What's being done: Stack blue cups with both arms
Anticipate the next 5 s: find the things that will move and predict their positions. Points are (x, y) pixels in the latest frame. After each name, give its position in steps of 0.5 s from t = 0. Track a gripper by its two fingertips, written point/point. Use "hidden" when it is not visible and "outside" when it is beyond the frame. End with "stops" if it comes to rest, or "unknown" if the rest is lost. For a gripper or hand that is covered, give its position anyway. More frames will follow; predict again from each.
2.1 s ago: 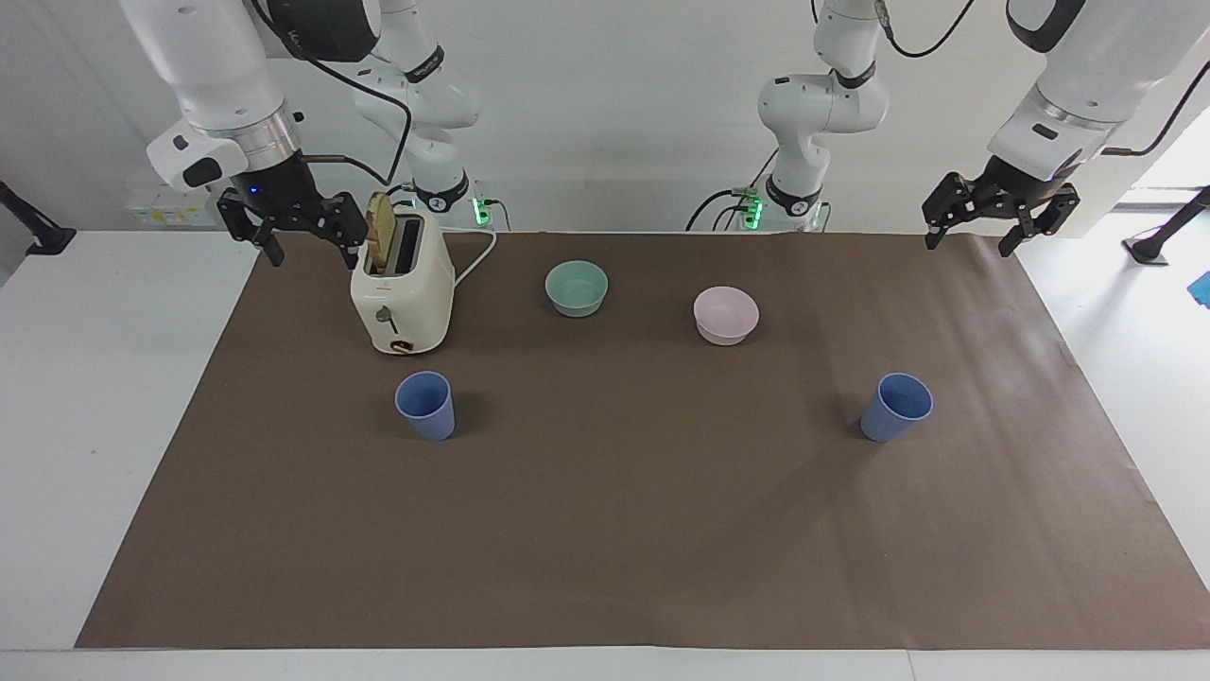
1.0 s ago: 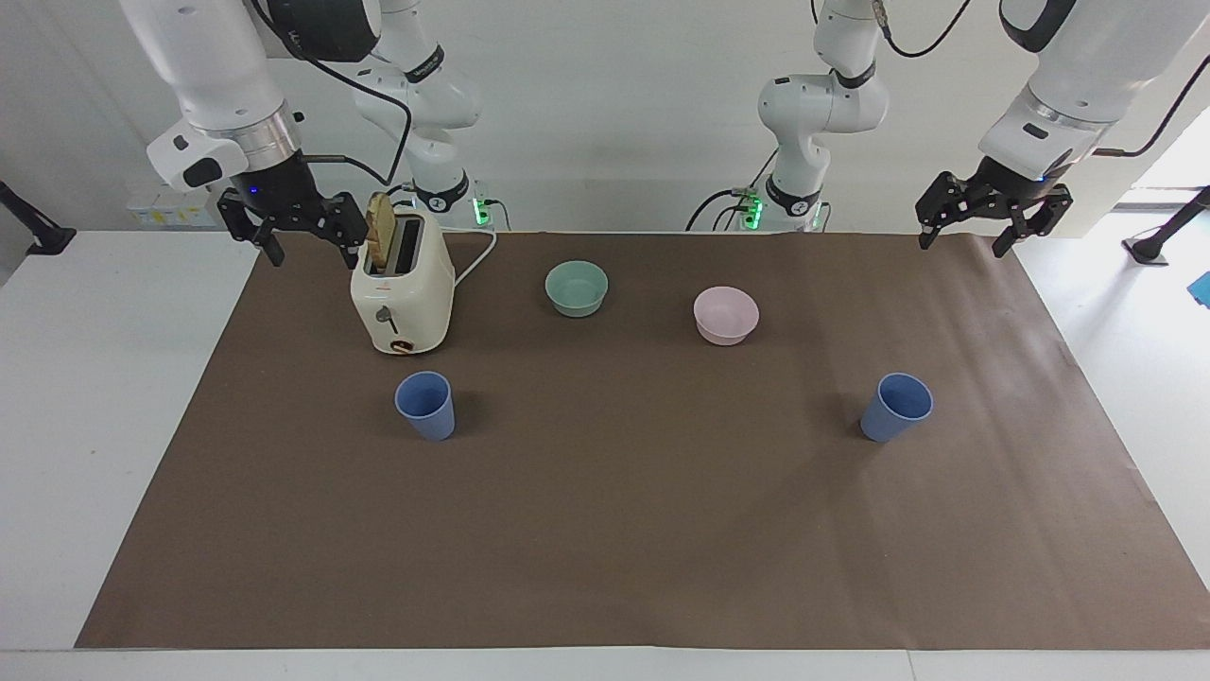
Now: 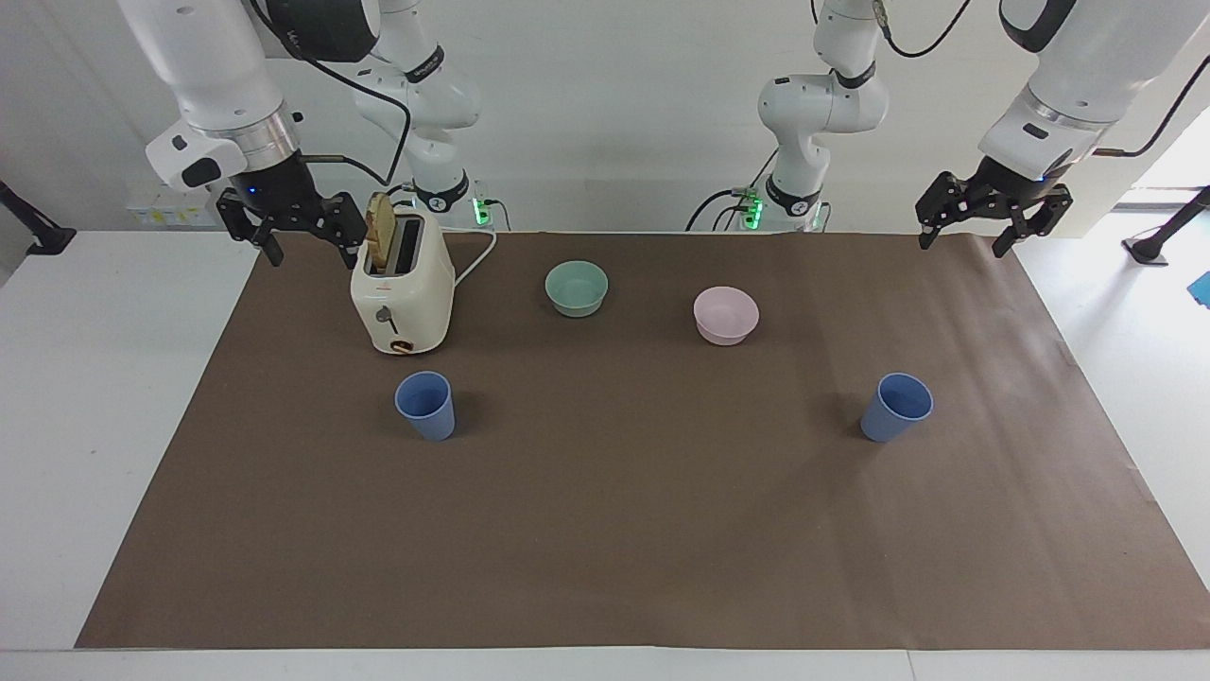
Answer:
robot's left gripper: (928, 244)/(997, 250) (928, 243)/(997, 250) (927, 244)/(996, 250) (927, 244)/(996, 250) (929, 246)/(999, 252) (930, 247)/(1000, 254) (930, 248)/(1000, 254) (930, 259)/(999, 266) (921, 298)/(986, 303) (921, 343)/(982, 345) (913, 381)/(969, 382)

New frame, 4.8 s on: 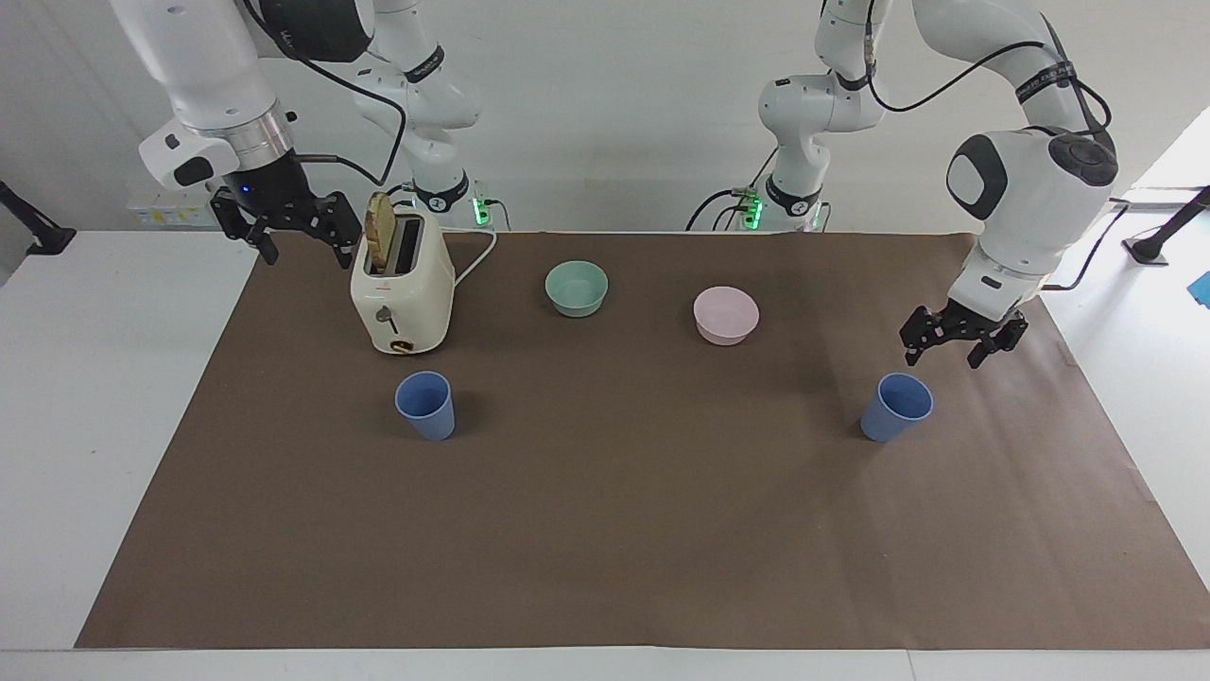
blue cup: (896, 407) (896, 407) (896, 407) (896, 401) (823, 392) (725, 382) (680, 381) stops
robot's left gripper: (915, 363)/(973, 364) (912, 397)/(962, 396) (911, 404)/(932, 404) (923, 401)/(925, 401) (837, 392)/(840, 392) (742, 383)/(745, 384) (691, 381)/(694, 381) (676, 379)/(712, 380) (739, 347)/(796, 349) (838, 303)/(900, 306) (935, 257)/(1005, 261)
robot's right gripper: (276, 260)/(345, 264) (276, 260)/(345, 264) (276, 260)/(345, 264) (276, 260)/(345, 264) (276, 260)/(345, 264) (276, 260)/(345, 264) (277, 261)/(345, 265) (282, 271)/(349, 275) (308, 323)/(371, 325) (347, 378)/(404, 380) (375, 404)/(424, 404)

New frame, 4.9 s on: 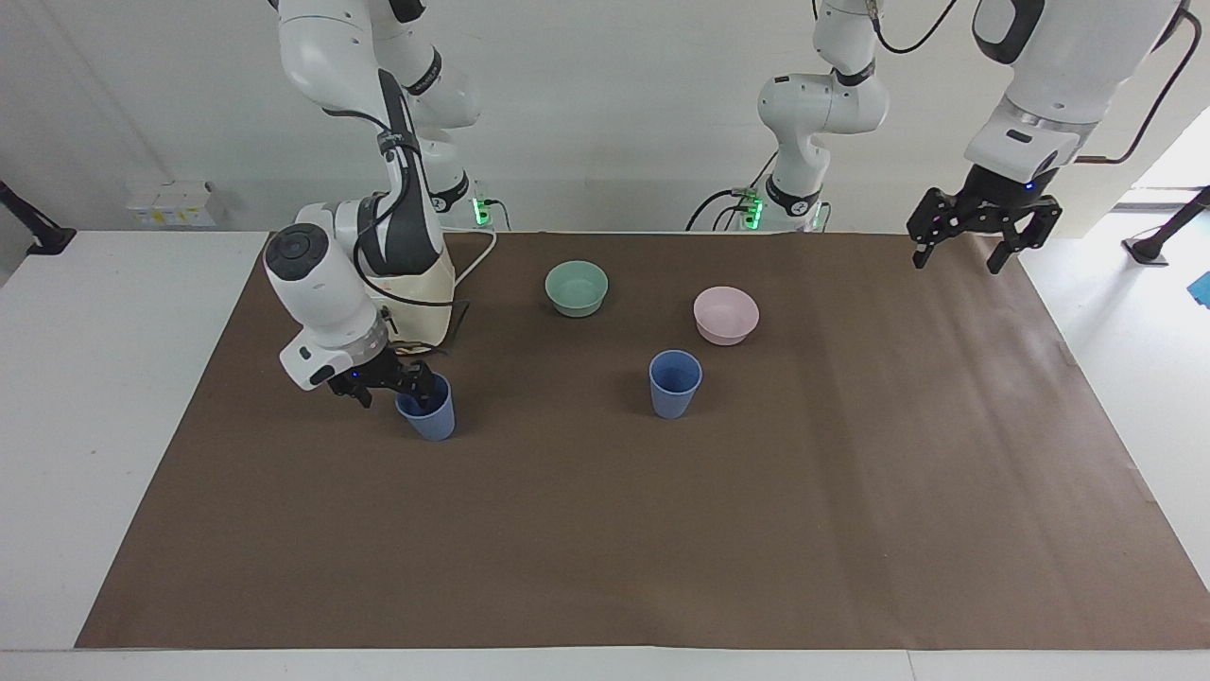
blue cup: (425, 405) (432, 404) (465, 386) (562, 358) (644, 335) (679, 340) (682, 358) (682, 367) (678, 376) stops
robot's left gripper: (921, 265)/(990, 269) (952, 256)/(1021, 258) stops
robot's right gripper: (370, 403)/(421, 404) (404, 407)/(417, 407) (437, 387)/(439, 387) (546, 350)/(548, 350) (618, 325)/(621, 325) (652, 332)/(654, 332) (657, 354)/(660, 354) (658, 360)/(661, 360) (652, 373)/(655, 373) (632, 369)/(675, 369) (552, 324)/(616, 327)

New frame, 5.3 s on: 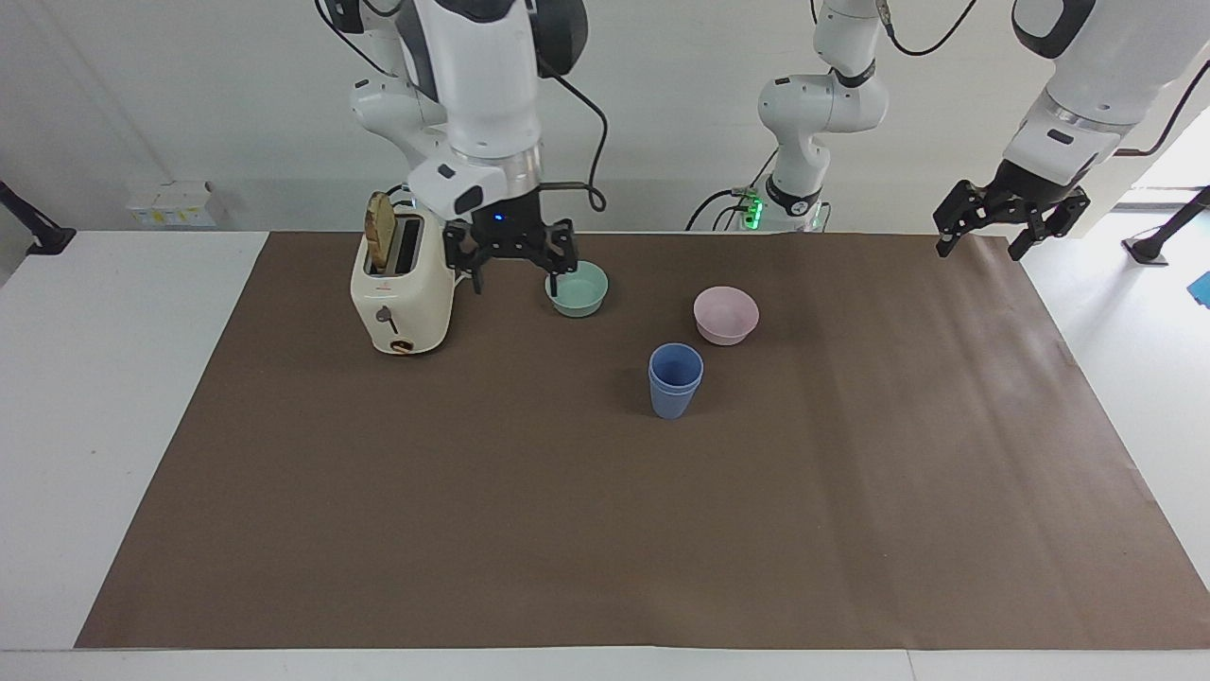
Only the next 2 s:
robot's right gripper: (474, 287)/(543, 290) (346, 237)/(421, 236) (317, 245)/(388, 241) (322, 252)/(393, 249) (313, 257)/(383, 257)

